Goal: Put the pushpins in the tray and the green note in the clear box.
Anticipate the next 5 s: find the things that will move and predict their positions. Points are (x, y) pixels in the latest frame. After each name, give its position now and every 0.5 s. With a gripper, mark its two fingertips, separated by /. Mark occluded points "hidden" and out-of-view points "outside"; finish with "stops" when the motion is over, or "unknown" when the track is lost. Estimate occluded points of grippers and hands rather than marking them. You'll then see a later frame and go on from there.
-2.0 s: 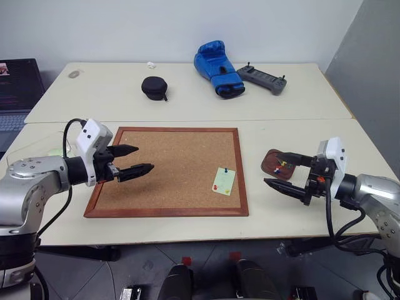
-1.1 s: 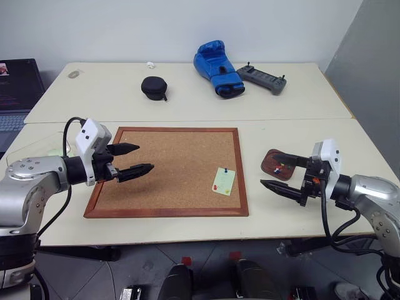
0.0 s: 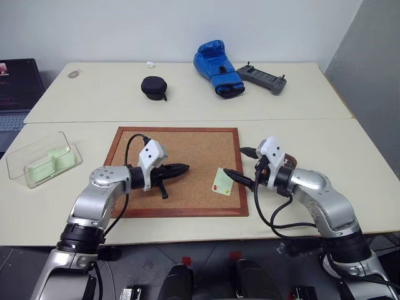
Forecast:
left gripper: (189, 166)/(189, 167) (195, 174)/(195, 176) stops
right gripper: (239, 149)/(223, 169) (230, 151)/(216, 169) (226, 161)/(217, 174) (225, 164)/(220, 172) (224, 166)/(222, 169) (225, 165)/(224, 166) stops

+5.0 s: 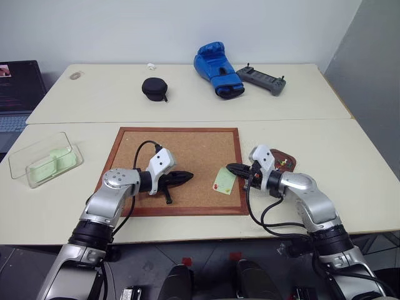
right gripper: (227, 165)/(226, 167) (229, 163)/(227, 164) (226, 160)/(224, 162) (267, 146)/(266, 148) (274, 152)/(273, 154) (266, 160)/(263, 166) (252, 168)/(248, 181) (234, 178)/(230, 196) (229, 180)/(225, 197) (224, 182)/(219, 198) (221, 186)/(218, 195)

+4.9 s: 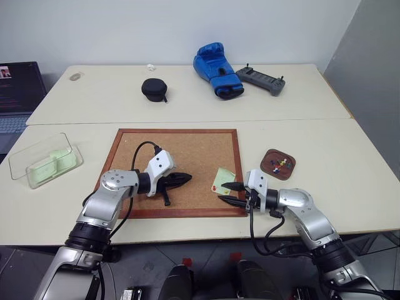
yellow pushpin: (227, 191) hidden hidden hidden hidden hidden hidden hidden (278, 157) stops
right gripper: (221, 185)/(217, 196) (221, 189)/(220, 191) (220, 184)/(220, 187) (254, 153)/(254, 155) (273, 148)/(272, 150) (278, 150)/(274, 153) (282, 149)/(273, 154) (279, 148)/(270, 156) (242, 168)/(237, 182) (217, 178)/(214, 193) (210, 179)/(206, 194)

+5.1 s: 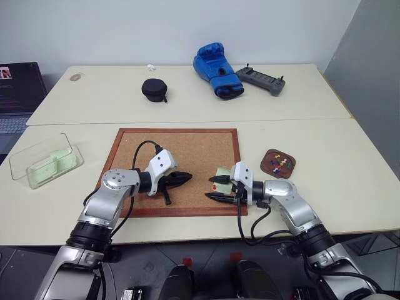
red pushpin: (215, 187) hidden hidden hidden hidden hidden hidden (276, 154) hidden (276, 154) (276, 154)
left gripper: (193, 175)/(193, 176) (193, 175)/(193, 176) (193, 175)/(193, 176) (194, 174)/(194, 176) (199, 167)/(203, 177) (204, 159)/(212, 179) (206, 155)/(217, 179) (206, 156)/(216, 180) (197, 157)/(207, 181) (207, 158)/(214, 180) (228, 157)/(230, 180)
right gripper: (209, 179)/(204, 194) (208, 184)/(208, 186) (208, 181)/(207, 183) (208, 175)/(208, 178) (235, 166)/(234, 168) (262, 156)/(261, 158) (280, 151)/(276, 153) (287, 150)/(273, 156) (268, 149)/(255, 162) (258, 158)/(246, 177) (261, 163)/(246, 187)

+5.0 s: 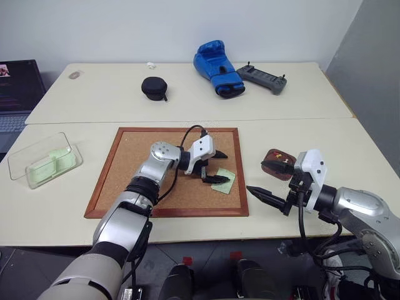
green paper note: (224, 181) (224, 181) (225, 180) (208, 165) (149, 136) (84, 138) (34, 142) (38, 148) (38, 156) (38, 161) (38, 163)
left gripper: (228, 157)/(230, 180) (230, 168)/(230, 182) (228, 170)/(228, 173) (207, 153)/(208, 156) (139, 126)/(140, 129) (70, 131)/(71, 133) (21, 138)/(22, 139) (30, 146)/(41, 138) (27, 154)/(49, 142) (4, 157)/(26, 147) (11, 161)/(36, 152)
right gripper: (261, 163)/(246, 187) (263, 164)/(247, 188) (262, 162)/(247, 187) (251, 152)/(237, 180) (218, 142)/(209, 179) (209, 140)/(203, 177) (202, 137)/(198, 175) (209, 135)/(202, 171) stops

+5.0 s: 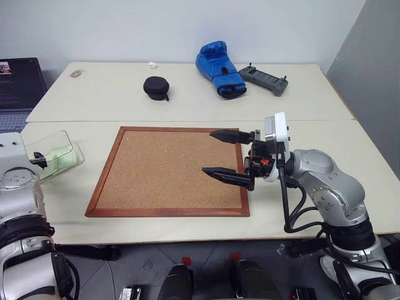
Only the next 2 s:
left gripper: (11, 161)/(36, 152) (10, 162)/(34, 154) (11, 167)/(31, 156) (13, 158)/(37, 147) (17, 136)/(48, 129)

